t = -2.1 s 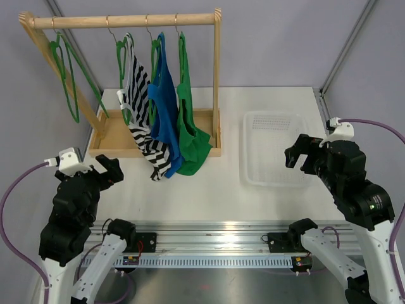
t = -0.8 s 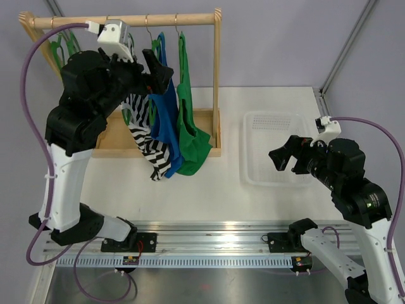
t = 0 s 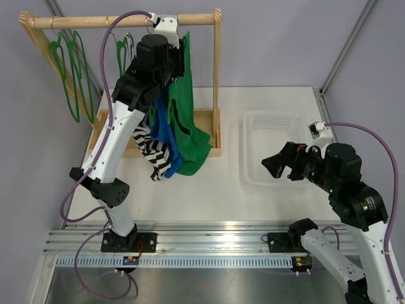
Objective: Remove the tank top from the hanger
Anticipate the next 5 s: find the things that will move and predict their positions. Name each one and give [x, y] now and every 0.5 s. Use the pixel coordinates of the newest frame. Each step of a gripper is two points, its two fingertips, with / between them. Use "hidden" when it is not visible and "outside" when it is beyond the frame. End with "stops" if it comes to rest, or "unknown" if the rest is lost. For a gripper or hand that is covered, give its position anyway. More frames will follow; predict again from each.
green tank top: [189, 119] [188, 118] [186, 114] [183, 136] [184, 156] [185, 166] [185, 165] [192, 163] [193, 157] [193, 162] [198, 175]
green plastic hanger: [179, 73] [178, 73] [176, 72] [175, 119] [178, 153] [179, 168] [179, 169] [176, 174] [181, 153] [186, 86] [164, 62]
robot's left gripper: [173, 59]/[183, 60] [179, 59]/[180, 59] [177, 58]/[177, 58] [173, 104]/[173, 104] [177, 156]/[177, 156] [179, 163]/[179, 163] [178, 164]/[178, 164] [175, 171]/[176, 171] [173, 156]/[173, 156] [175, 95]/[176, 95] [148, 72]/[148, 72]
robot's right gripper: [263, 160]/[283, 159] [260, 160]/[279, 160] [259, 159]/[278, 159] [253, 154]/[270, 152] [218, 143]/[231, 145] [201, 146]/[212, 146] [210, 145]/[210, 145] [229, 138]/[229, 138] [230, 148]/[230, 148] [226, 159]/[226, 159] [240, 178]/[240, 178]

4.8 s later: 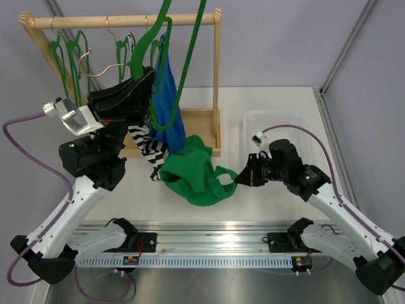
green tank top: [196, 173] [204, 179] [207, 182] [207, 182] [207, 182] [207, 182] [207, 182] [207, 181] [239, 139] [268, 150] [276, 159]
green plastic hanger: [166, 51] [159, 84] [170, 103] [177, 72] [181, 65] [186, 67] stops
robot's left gripper: [151, 68]/[152, 69] [143, 96]/[144, 96] [167, 99]/[167, 99] [179, 53]/[179, 53] [183, 55]/[183, 55] [160, 59]/[189, 60] [104, 110]/[133, 105] [81, 141]/[110, 134] [75, 145]/[105, 139] [72, 121]/[104, 116] [114, 80]/[147, 79]
robot's right gripper: [236, 180]/[236, 180] [236, 168]/[236, 168] [221, 167]/[239, 162] [227, 169]/[246, 165] [227, 176]/[245, 173] [212, 177]/[229, 173] [200, 190]/[218, 181] [214, 182]/[214, 182] [243, 119]/[243, 119] [285, 124]/[288, 124] [270, 129]/[295, 132]

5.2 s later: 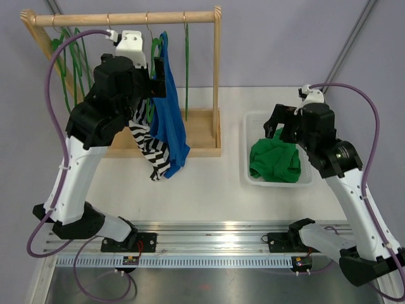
blue tank top: [167, 113] [167, 113] [167, 113] [165, 112] [159, 117] [163, 145] [170, 166] [175, 170] [180, 173] [188, 167] [185, 160]
green plastic hanger: [156, 74] [156, 74] [156, 74] [154, 73] [147, 87] [157, 135] [170, 166] [174, 173] [179, 180] [182, 166] [182, 129]
robot's left gripper: [129, 75]/[160, 77] [135, 60]/[153, 61] [155, 62]/[155, 62] [152, 60]/[152, 60] [140, 71]/[141, 71] [143, 135]/[144, 135] [170, 173]/[170, 173] [175, 178]/[175, 178] [175, 180]/[175, 180] [174, 182]/[174, 182] [159, 145]/[159, 145]
robot's right gripper: [265, 125]/[290, 128] [251, 140]/[271, 139] [249, 143]/[267, 142] [249, 144]/[266, 143] [247, 145]/[266, 144] [236, 148]/[251, 147] [213, 157]/[224, 154] [205, 161]/[216, 160] [215, 159]/[215, 159] [240, 146]/[240, 146] [234, 147]/[234, 147]

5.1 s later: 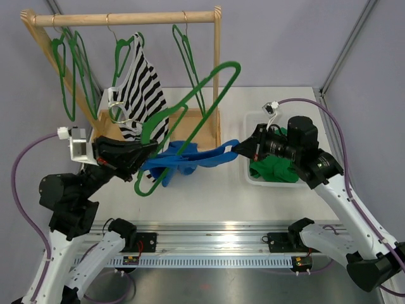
blue tank top: [185, 160] [190, 176] [203, 186] [206, 187] [207, 187] [207, 187] [207, 187] [207, 187] [207, 187] [215, 178] [251, 150]
green plastic hanger: [182, 124] [127, 63] [126, 79] [138, 94] [150, 75] [163, 61] [168, 64] stops
robot's left gripper: [157, 141]/[157, 141] [114, 85]/[114, 85] [112, 100]/[112, 100] [136, 115]/[137, 115] [143, 64]/[144, 64] [162, 51]/[162, 51] [163, 57]/[168, 58] [127, 77]/[156, 78] [99, 130]/[127, 125] [90, 157]/[117, 151] [90, 157]/[117, 150]
robot's right gripper: [234, 148]/[234, 148] [238, 176]/[238, 176] [238, 173]/[238, 173] [216, 166]/[234, 164] [219, 163]/[236, 161] [217, 164]/[234, 163] [209, 167]/[225, 166] [198, 178]/[216, 174] [201, 186]/[209, 182] [213, 173]/[213, 173] [252, 114]/[252, 114]

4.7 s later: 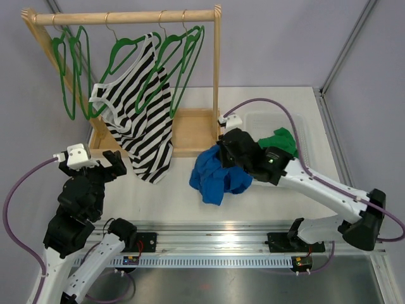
blue tank top: [219, 174] [266, 139] [280, 156] stops
black and white striped tank top: [140, 114] [140, 114] [140, 114] [140, 114] [140, 114] [140, 114] [140, 114] [142, 114] [147, 114] [144, 123] [144, 145]
green plastic hanger: [125, 70] [125, 70] [125, 70] [125, 70] [125, 70] [125, 70] [125, 70] [129, 70] [134, 72] [128, 90] [132, 126]
robot's left gripper: [91, 158]/[118, 151] [90, 157]/[117, 150] [86, 158]/[113, 150] [74, 155]/[102, 145] [77, 118]/[109, 110] [89, 68]/[121, 65] [97, 66]/[116, 64] [113, 59]/[117, 59] [130, 60]/[130, 60] [113, 54]/[113, 54] [122, 119]/[122, 119]
robot's right gripper: [220, 154]/[220, 154] [274, 101]/[274, 101] [282, 136]/[282, 136] [266, 148]/[268, 149] [272, 115]/[292, 123] [254, 138]/[265, 138] [251, 148]/[259, 145] [250, 147]/[257, 145] [250, 147]/[257, 145] [250, 147]/[257, 145] [250, 144]/[258, 142]

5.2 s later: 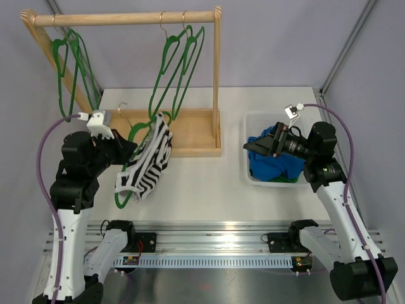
black and white striped tank top: [146, 162] [158, 169] [168, 175] [170, 173] [182, 166] [178, 166] [170, 170] [169, 176] [169, 176] [172, 177] [170, 181]
green plastic hanger: [141, 154] [160, 174] [169, 184] [170, 184] [176, 184] [170, 161] [159, 107] [124, 72] [113, 78] [122, 80] [135, 76]
robot's left gripper: [136, 144]/[136, 144] [165, 176]/[165, 176] [169, 178]/[169, 178] [168, 179]/[168, 179] [170, 181]/[170, 181] [162, 173]/[162, 173] [134, 134]/[135, 134] [115, 94]/[115, 94] [109, 120]/[109, 121] [108, 110]/[108, 110] [124, 111]/[125, 111]
robot's right gripper: [245, 145]/[251, 145] [211, 159]/[221, 157] [201, 164]/[210, 161] [214, 160]/[214, 160] [237, 150]/[237, 150] [226, 157]/[226, 157] [214, 168]/[214, 168] [218, 182]/[218, 182] [226, 180]/[226, 180] [226, 187]/[226, 187] [202, 169]/[202, 169]

